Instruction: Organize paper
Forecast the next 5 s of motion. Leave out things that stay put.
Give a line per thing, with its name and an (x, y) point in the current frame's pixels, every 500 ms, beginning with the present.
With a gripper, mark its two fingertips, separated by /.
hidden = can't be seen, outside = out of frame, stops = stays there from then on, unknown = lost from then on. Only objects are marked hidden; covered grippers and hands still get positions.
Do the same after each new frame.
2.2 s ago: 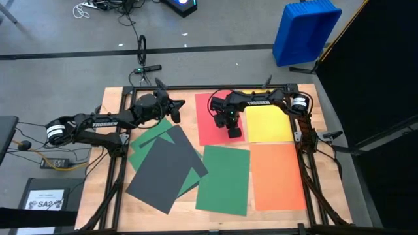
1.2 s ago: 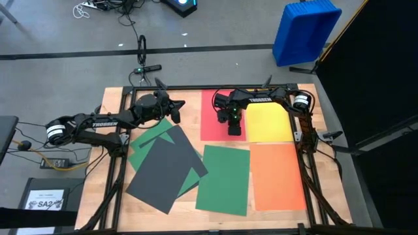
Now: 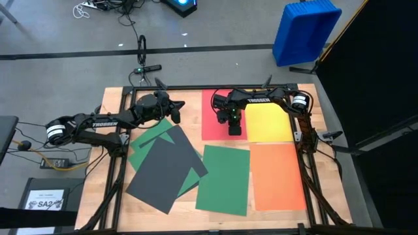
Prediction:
robot's left gripper: (185, 102)/(185, 102) (185, 103)/(185, 103) (185, 104)/(185, 104) (186, 110)/(186, 110) (188, 127)/(188, 127) (181, 148)/(181, 148) (179, 152)/(179, 152) (188, 149)/(188, 149) (188, 146)/(188, 146) stops
robot's right gripper: (233, 126)/(233, 126) (234, 126)/(234, 126) (234, 124)/(234, 124) (229, 124)/(229, 124) (219, 141)/(219, 141) (212, 164)/(212, 164) (210, 162)/(210, 161) (230, 165)/(230, 165) (235, 164)/(235, 164) stops

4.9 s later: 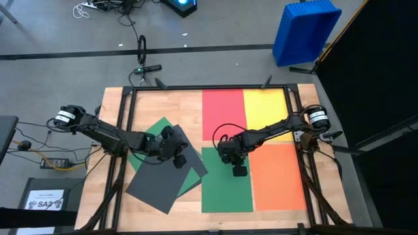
dark gray paper sheet: (163, 174) (163, 174) (163, 174) (163, 174) (163, 174) (163, 174) (163, 174) (164, 172) (162, 168) stops
robot's left gripper: (188, 145)/(188, 145) (188, 145)/(188, 145) (177, 138)/(177, 138) (175, 135)/(175, 135) (170, 145)/(170, 145) (169, 156)/(169, 156) (170, 169)/(170, 169) (172, 167)/(172, 167) (170, 164)/(170, 164) stops
robot's right gripper: (233, 163)/(233, 163) (228, 160)/(228, 160) (215, 158)/(215, 158) (204, 157)/(204, 155) (199, 160)/(199, 153) (195, 163)/(195, 156) (195, 159)/(196, 151) (196, 157)/(197, 149) (198, 157)/(199, 149) (204, 160)/(205, 152) (209, 165)/(209, 158)

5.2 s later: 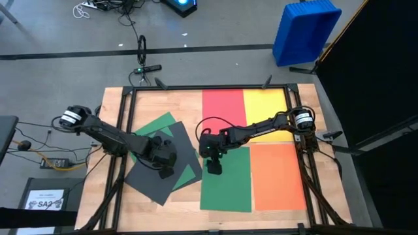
dark gray paper sheet: (161, 166) (161, 166) (161, 166) (161, 157) (162, 149) stops
dark gray paper sheet: (170, 156) (170, 156) (170, 156) (171, 148) (171, 140) stops
green paper sheet: (165, 146) (165, 146) (165, 146) (165, 137) (165, 130) stops
green paper sheet: (163, 161) (163, 161) (163, 161) (163, 152) (163, 144) stops
robot's left gripper: (168, 160)/(168, 160) (159, 163)/(159, 163) (154, 164)/(154, 164) (157, 157)/(157, 157) (155, 147)/(155, 147) (159, 158)/(159, 158) (167, 171)/(167, 171) (180, 170)/(180, 170) (189, 162)/(190, 171) (187, 158)/(189, 169) (185, 157)/(189, 167)
robot's right gripper: (206, 165)/(206, 158) (197, 156)/(198, 148) (194, 142)/(197, 135) (196, 143)/(197, 137) (198, 147)/(198, 140) (198, 154)/(198, 154) (197, 161)/(197, 161) (194, 160)/(194, 159) (202, 157)/(202, 152) (204, 149)/(204, 145) (203, 147)/(203, 142)

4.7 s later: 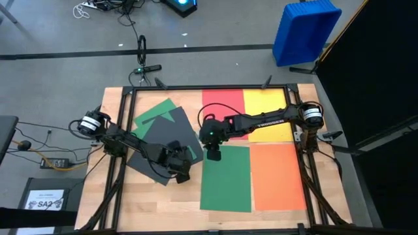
dark gray paper sheet: (171, 140) (171, 140) (171, 139) (171, 137) (171, 136) (171, 136) (171, 136) (171, 136) (171, 135) (171, 133) (170, 131)
green paper sheet: (164, 144) (164, 144) (164, 143) (164, 141) (165, 140) (165, 140) (165, 140) (165, 140) (164, 139) stops
robot's left gripper: (186, 157)/(189, 167) (185, 158)/(188, 167) (183, 155)/(186, 165) (182, 150)/(185, 160) (182, 147)/(186, 156) (187, 151)/(189, 158) (191, 147)/(194, 153) (191, 147)/(194, 156) (188, 145)/(193, 155) (183, 140)/(187, 149) (185, 138)/(190, 147)

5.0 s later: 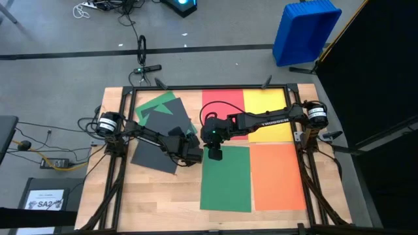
green paper sheet: (167, 122) (167, 122) (167, 122) (167, 122) (166, 122) (166, 123) (167, 123) (169, 125) (171, 127) stops
robot's left gripper: (185, 139)/(190, 147) (186, 139)/(189, 144) (188, 139)/(190, 142) (189, 140)/(190, 142) (188, 140)/(190, 142) (185, 143)/(186, 145) (186, 145)/(188, 147) (190, 148)/(191, 150) (192, 150)/(193, 152) stops
robot's right gripper: (204, 145)/(204, 141) (205, 145)/(205, 141) (204, 142)/(204, 138) (202, 136)/(201, 130) (198, 140)/(197, 133) (196, 137)/(194, 129) (193, 138)/(190, 130) (194, 139)/(190, 132) (197, 143)/(193, 136) (196, 148)/(192, 142) (196, 145)/(195, 142)

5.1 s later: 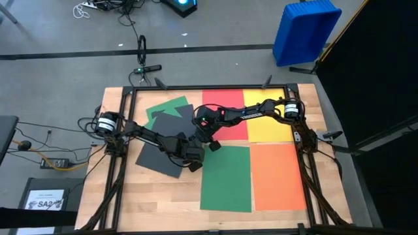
robot's left gripper: (192, 151)/(193, 153) (188, 149)/(190, 152) (189, 150)/(194, 157) (189, 149)/(192, 153) (188, 151)/(188, 151) (185, 143)/(185, 143) (182, 142)/(182, 142) (178, 147)/(178, 147) (180, 144)/(180, 144) (185, 142)/(185, 142) (179, 142)/(179, 142)
robot's right gripper: (196, 144)/(195, 143) (196, 143)/(196, 143) (193, 142)/(193, 142) (193, 143)/(193, 143) (193, 144)/(193, 144) (191, 138)/(191, 138) (195, 141)/(195, 141) (196, 140)/(196, 140) (197, 155)/(196, 151) (201, 156)/(198, 148) (199, 152)/(196, 143)

